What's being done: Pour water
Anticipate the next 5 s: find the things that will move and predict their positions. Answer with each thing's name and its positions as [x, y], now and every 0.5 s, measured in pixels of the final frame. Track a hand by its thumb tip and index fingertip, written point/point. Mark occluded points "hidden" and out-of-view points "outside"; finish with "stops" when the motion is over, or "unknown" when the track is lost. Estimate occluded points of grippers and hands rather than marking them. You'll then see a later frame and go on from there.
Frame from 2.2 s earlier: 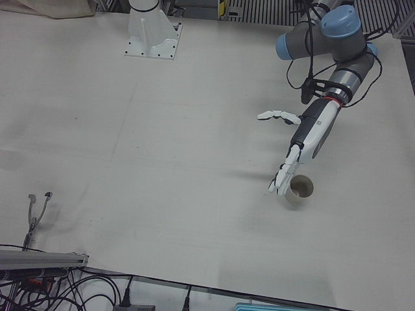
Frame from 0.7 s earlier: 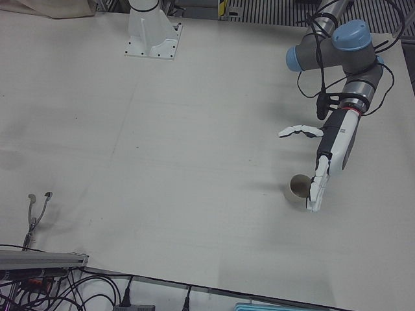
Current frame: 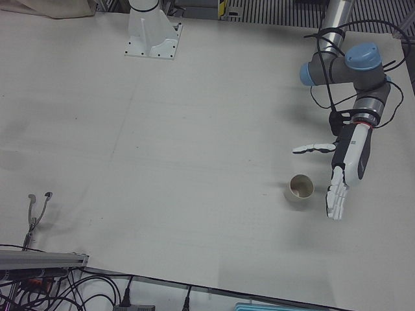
beige cup: [299, 189] [299, 189] [299, 189] [299, 189] [299, 189] [296, 189] [294, 189] [293, 189] [290, 187] [282, 182] [274, 178]
right white five-fingered robot hand: [293, 151]/[330, 208] [294, 158]/[327, 217] [294, 163]/[322, 225] [289, 164]/[315, 224] [285, 165]/[308, 222] [282, 167]/[303, 225] [280, 169]/[297, 223] [280, 169]/[288, 207] [276, 167]/[278, 196] [268, 164]/[269, 192] [260, 160]/[261, 188]

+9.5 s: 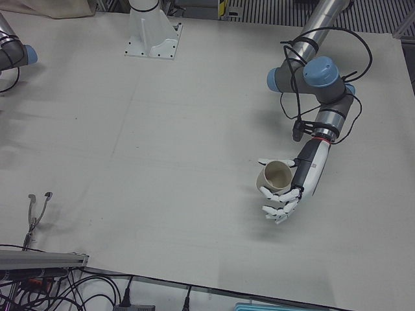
beige cup: [274, 176] [274, 176] [271, 176] [267, 174] [262, 173] [197, 166] [139, 141] [95, 112] [70, 95] [66, 93] [62, 91]
right white five-fingered robot hand: [259, 160]/[261, 188] [259, 160]/[261, 188] [256, 159]/[258, 187] [252, 158]/[253, 186] [248, 157]/[248, 184] [192, 148]/[180, 174] [140, 126]/[122, 148] [101, 103]/[79, 119] [78, 88]/[54, 102] [74, 86]/[50, 99] [71, 84]/[45, 97]

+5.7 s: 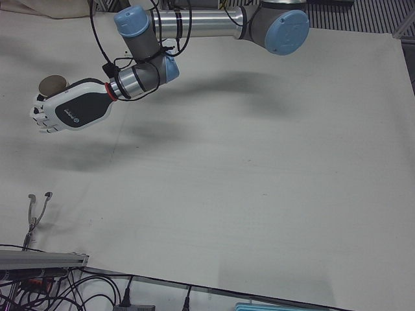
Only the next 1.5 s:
beige cup: [56, 91] [87, 127] [192, 160] [294, 192]
right white five-fingered robot hand: [65, 84]/[38, 97] [102, 113]/[70, 135] [194, 143]/[180, 169] [284, 172]/[288, 201]

